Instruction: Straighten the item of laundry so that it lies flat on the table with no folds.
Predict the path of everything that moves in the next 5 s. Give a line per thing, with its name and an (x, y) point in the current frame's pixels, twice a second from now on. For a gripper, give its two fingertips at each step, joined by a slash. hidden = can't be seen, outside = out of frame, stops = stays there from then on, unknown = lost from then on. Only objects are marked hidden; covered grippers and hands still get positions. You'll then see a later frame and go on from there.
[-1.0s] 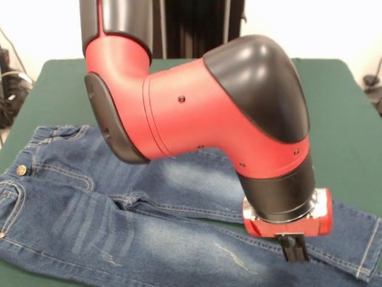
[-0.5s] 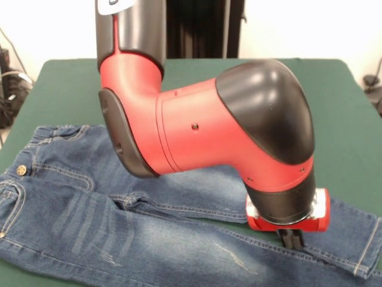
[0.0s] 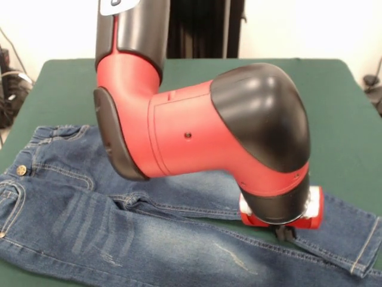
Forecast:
blue jeans: (174, 215) (174, 215) (174, 215) (174, 214) (174, 214) (174, 214) (174, 215) (176, 217) (178, 218) (180, 220) (181, 220)
gripper: (292, 240)/(292, 240) (284, 239)/(284, 239) (285, 239)/(285, 239) (291, 234)/(291, 234) (299, 229)/(298, 229) (296, 216)/(296, 216) (298, 222)/(298, 222) (303, 232)/(303, 232) (311, 246)/(310, 246) (317, 254)/(317, 254) (321, 256)/(321, 256)

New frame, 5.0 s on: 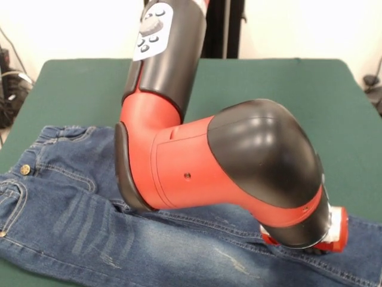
gripper: (321, 256)/(321, 256) (318, 230)/(318, 230) (328, 223)/(328, 223) (330, 226)/(330, 226) (343, 231)/(343, 231) outside outside (306, 103)/(306, 103) (233, 100)/(233, 100) (228, 173)/(228, 173) (240, 200)/(240, 200)

